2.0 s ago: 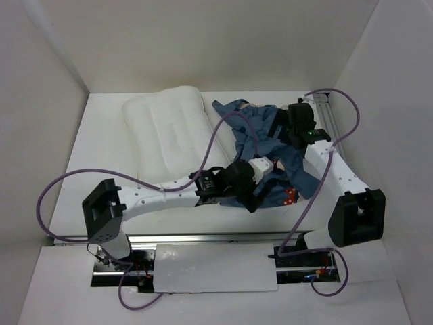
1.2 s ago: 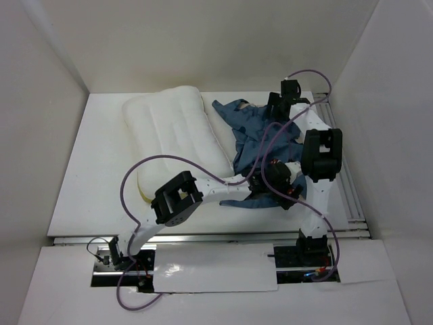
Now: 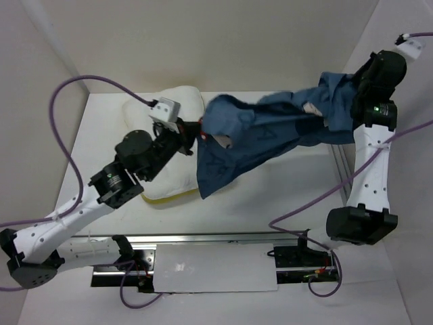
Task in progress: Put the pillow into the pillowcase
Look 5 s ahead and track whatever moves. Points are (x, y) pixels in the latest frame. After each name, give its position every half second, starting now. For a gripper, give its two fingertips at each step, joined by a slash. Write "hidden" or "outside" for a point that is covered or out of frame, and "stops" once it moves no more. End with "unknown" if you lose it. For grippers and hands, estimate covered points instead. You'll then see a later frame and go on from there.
blue cartoon pillowcase: (269, 131) (258, 111) (279, 81) (259, 121) (256, 123) (256, 122) (274, 116) (275, 101) (260, 106) (278, 82) (248, 126)
robot's left gripper: (202, 124)/(202, 124) (183, 83)/(183, 83) (202, 74)/(202, 74) (192, 149)/(212, 155) (209, 141)/(229, 148) (213, 146)/(213, 146) (175, 98)/(175, 98) (113, 71)/(113, 71) (172, 40)/(172, 40) (166, 88)/(172, 89) (161, 159)/(182, 159)
robot's right gripper: (366, 70)/(366, 70) (361, 59)/(361, 59) (362, 45)/(367, 47) (309, 124)/(326, 136) (286, 139)/(304, 145) (296, 144)/(296, 144) (388, 61)/(388, 61) outside (364, 29)/(364, 29) (394, 76)/(394, 77) (327, 135)/(340, 149)

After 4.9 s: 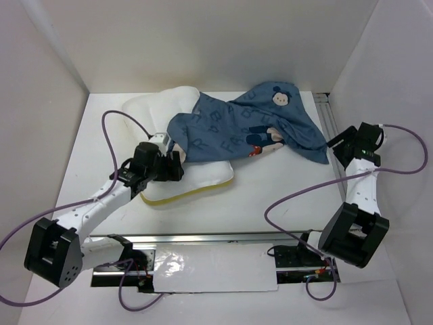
blue cartoon pillowcase: (248, 126) (247, 127) (246, 127) (250, 127) (240, 146) (237, 157) (237, 158) (240, 160) (248, 165) stops
robot's left gripper: (162, 170)/(182, 171) (164, 125)/(186, 125) (171, 126)/(183, 125) (192, 116)/(192, 116) (226, 200)/(231, 215) (199, 183)/(217, 201) (166, 155)/(185, 155) (182, 156)/(182, 156) (166, 145)/(167, 145) (139, 165)/(159, 157) (145, 166)/(145, 166)
robot's right gripper: (329, 144)/(341, 159) (295, 122)/(313, 131) (279, 125)/(297, 130) (282, 127)/(301, 132) (307, 126)/(325, 138) (279, 138)/(297, 146) (248, 145)/(265, 148) (272, 161)/(272, 161) (278, 192)/(293, 202) (259, 167)/(280, 173) (255, 164)/(276, 168)

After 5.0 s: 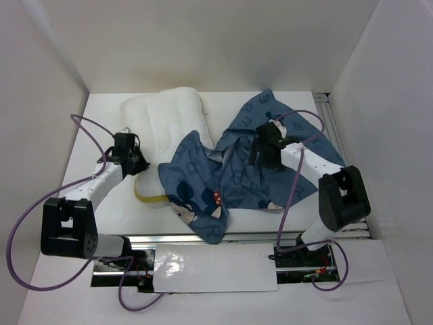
white pillow with yellow edge: (173, 144) (135, 148) (116, 150) stops
blue cartoon pillowcase: (246, 167) (231, 172) (223, 175) (223, 175) (223, 175) (225, 175) (235, 176) (236, 171) stops
robot's left gripper: (145, 166)/(145, 166) (76, 157)/(80, 153) (71, 141)/(87, 122) (141, 143)/(163, 137) (130, 157)/(150, 149) (143, 146)/(143, 146) (142, 123)/(142, 123) (146, 98)/(146, 98) (146, 111)/(146, 111) (153, 120)/(153, 120) (151, 122)/(151, 122)
robot's right gripper: (255, 164)/(276, 169) (270, 172)/(290, 179) (252, 138)/(272, 141) (234, 115)/(253, 115) (235, 125)/(251, 125) (253, 124)/(253, 124) (300, 124)/(300, 124) (335, 102)/(341, 107) (288, 97)/(306, 103) (267, 107)/(284, 111) (269, 111)/(269, 111)

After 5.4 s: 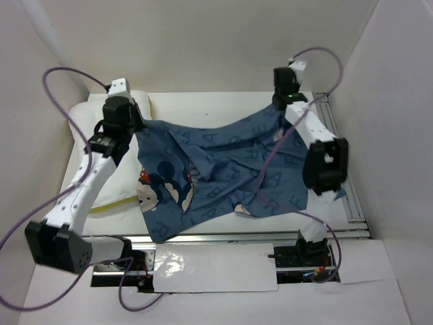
blue cartoon pillowcase: (236, 171) (253, 115) (270, 145) (262, 164) (263, 157) stops
robot's left gripper: (139, 115)/(139, 115) (80, 94)/(80, 94) (118, 80)/(118, 80) (188, 86)/(188, 86) (185, 95)/(185, 95) (183, 100)/(183, 100) (175, 104)/(190, 97) (150, 104)/(173, 98) (130, 182)/(151, 172) (133, 182)/(138, 179) (140, 164)/(140, 164)
robot's right gripper: (292, 96)/(292, 96) outside outside (342, 76)/(342, 76) (336, 85)/(336, 85) (315, 97)/(315, 97) (314, 92)/(327, 97) (250, 96)/(272, 95) (222, 160)/(242, 154) (218, 164)/(231, 159) (228, 160)/(228, 160)

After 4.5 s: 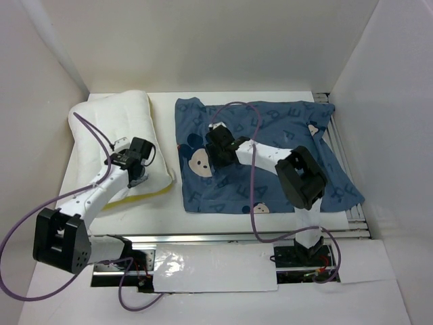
white pillow with yellow edge: (116, 150) (123, 145) (145, 141) (157, 140) (166, 136) (171, 135) (172, 135) (172, 134) (179, 130) (187, 129) (187, 130)
blue cartoon pillowcase: (263, 158) (263, 158) (263, 158) (265, 159) (267, 160) (268, 161) (269, 161) (269, 161) (271, 162) stops
robot's left gripper: (133, 182)/(138, 179) (140, 164)/(140, 164) (170, 152)/(170, 152) (189, 158)/(189, 158) (210, 142)/(210, 142) (199, 149)/(220, 154) (172, 162)/(193, 167) (195, 169)/(195, 169) (203, 152)/(203, 152) (221, 154)/(221, 154) (211, 159)/(229, 161)
robot's right gripper: (218, 164)/(231, 159) (228, 160)/(228, 160) (226, 148)/(226, 148) (226, 149)/(226, 149) (219, 151)/(219, 151) (226, 154)/(226, 154) (227, 153)/(227, 153) (224, 156)/(224, 156) (219, 154)/(219, 154) (219, 154)/(219, 154) (224, 154)/(224, 154)

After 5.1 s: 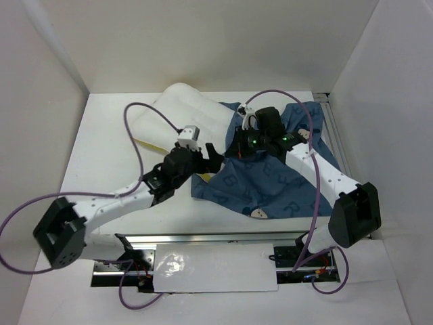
white pillow with yellow edge: (187, 131) (187, 131) (189, 131) (179, 145) (177, 156) (177, 157) (176, 157) (180, 151) (184, 149) stops
robot's left gripper: (202, 154)/(222, 156) (181, 122)/(200, 127) (202, 138)/(202, 138) (190, 142)/(190, 142) (194, 152)/(194, 152) (182, 157)/(203, 163) (182, 181)/(198, 196) (189, 178)/(189, 178) (201, 164)/(201, 164) (203, 167)/(203, 167) (207, 167)/(207, 167)
robot's right gripper: (226, 154)/(226, 154) (229, 157)/(229, 157) (229, 155)/(229, 155) (211, 153)/(211, 153) (200, 161)/(215, 157) (221, 167)/(241, 160) (230, 187)/(249, 181) (232, 191)/(248, 187) (231, 193)/(242, 189) (239, 182)/(248, 180) (222, 185)/(222, 185)

